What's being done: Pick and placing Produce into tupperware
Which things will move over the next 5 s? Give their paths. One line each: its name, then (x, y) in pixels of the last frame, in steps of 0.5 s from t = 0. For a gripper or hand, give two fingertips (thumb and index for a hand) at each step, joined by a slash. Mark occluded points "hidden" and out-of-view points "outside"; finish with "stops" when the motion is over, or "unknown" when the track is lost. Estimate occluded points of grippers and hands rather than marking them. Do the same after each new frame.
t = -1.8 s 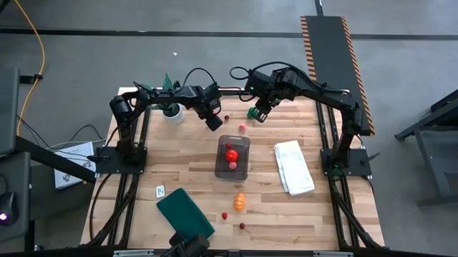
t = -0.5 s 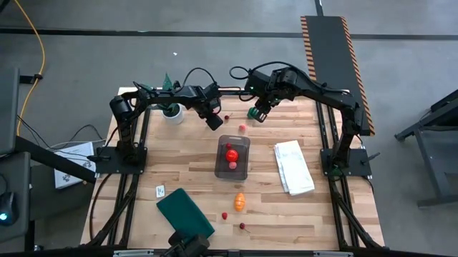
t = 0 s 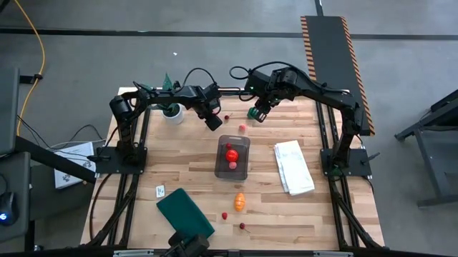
robot's left gripper: (210, 118)/(213, 122) (210, 117)/(214, 123) (210, 117)/(214, 122) (209, 118)/(213, 123) (209, 120)/(213, 125) (210, 119)/(214, 124) (211, 119)/(215, 123) (212, 119)/(214, 123) (210, 121)/(213, 124) (218, 109)/(221, 112) (216, 107)/(219, 111)
robot's right gripper: (261, 106)/(265, 100) (261, 106)/(265, 100) (261, 105)/(265, 100) (261, 105)/(265, 100) (261, 105)/(265, 100) (261, 105)/(265, 100) (260, 105)/(264, 100) (260, 105)/(264, 100) (260, 105)/(264, 100) (260, 105)/(264, 100) (273, 95)/(277, 90)

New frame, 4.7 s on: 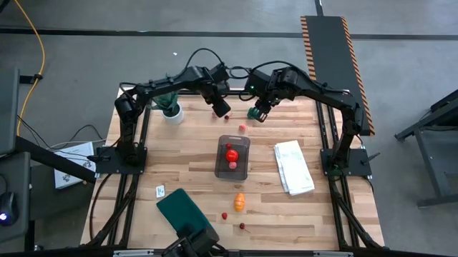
robot's left gripper: (219, 105)/(222, 108) (217, 112)/(220, 116) (221, 122)/(223, 126) (233, 131)/(233, 136) (236, 137)/(237, 142) (240, 146)/(240, 151) (243, 146)/(244, 151) (244, 143)/(245, 147) (243, 142)/(245, 147) (243, 140)/(245, 148) (241, 132)/(243, 138)
robot's right gripper: (261, 105)/(265, 99) (282, 91)/(286, 85) (291, 91)/(295, 86) (293, 92)/(297, 86) (296, 92)/(299, 86) (303, 92)/(306, 85) stops

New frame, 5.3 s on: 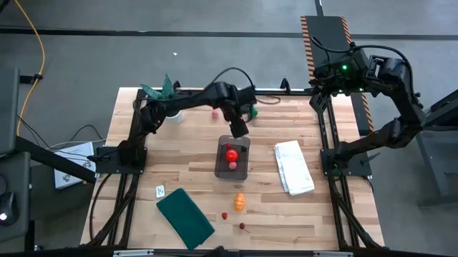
robot's left gripper: (236, 120)/(238, 126) (225, 103)/(228, 108) (211, 92)/(216, 96) (206, 108)/(211, 111) (211, 110)/(216, 113) (211, 107)/(220, 113) (210, 104)/(219, 110) (210, 106)/(218, 111) (211, 110)/(219, 115) stops

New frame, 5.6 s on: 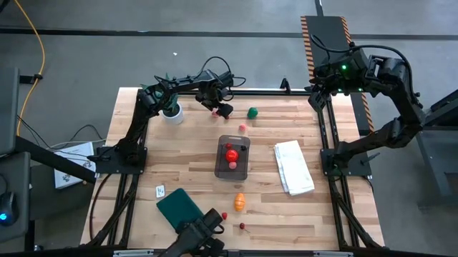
robot's left gripper: (212, 111)/(220, 115) (213, 111)/(220, 115) (213, 111)/(219, 115) (213, 112)/(218, 115) (213, 112)/(218, 115) (213, 112)/(218, 115) (213, 113)/(217, 115) (212, 115)/(216, 117) (214, 108)/(218, 111) (221, 106)/(224, 109) (231, 134)/(232, 138)

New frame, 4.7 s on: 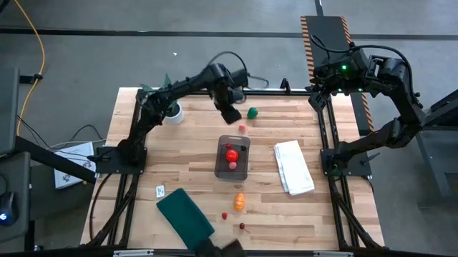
human hand: outside outside outside outside outside outside outside outside outside (196, 243)/(192, 239) (195, 234)/(191, 230)
robot's left gripper: (226, 116)/(228, 120) (233, 142)/(234, 147) (239, 149)/(240, 154) (239, 153)/(239, 158) (240, 154)/(240, 159) (239, 153)/(240, 160) (237, 150)/(238, 158) (232, 141)/(234, 147) (229, 124)/(231, 129) (227, 108)/(229, 113) (225, 107)/(227, 111)

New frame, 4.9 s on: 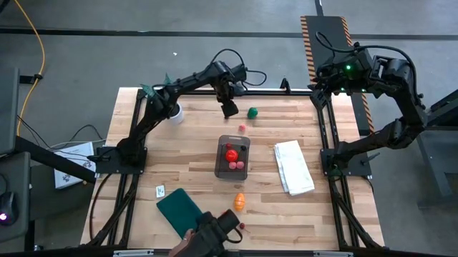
human hand: (195, 234)/(190, 230) (195, 233)/(192, 228) (196, 231)/(192, 227) (197, 232)/(193, 228) (198, 233)/(194, 229) (199, 234)/(195, 230) (200, 235)/(195, 231) (199, 235)/(194, 232) (197, 236)/(193, 232) (193, 239)/(190, 235) (185, 249)/(183, 245)
robot's left gripper: (226, 106)/(228, 111) (225, 110)/(226, 115) (225, 109)/(226, 114) (226, 112)/(228, 117) (226, 114)/(228, 119) (226, 115)/(227, 120) (226, 116)/(227, 119) (226, 116)/(226, 119) (224, 116)/(225, 118) (224, 110)/(225, 112) (223, 105)/(224, 107)

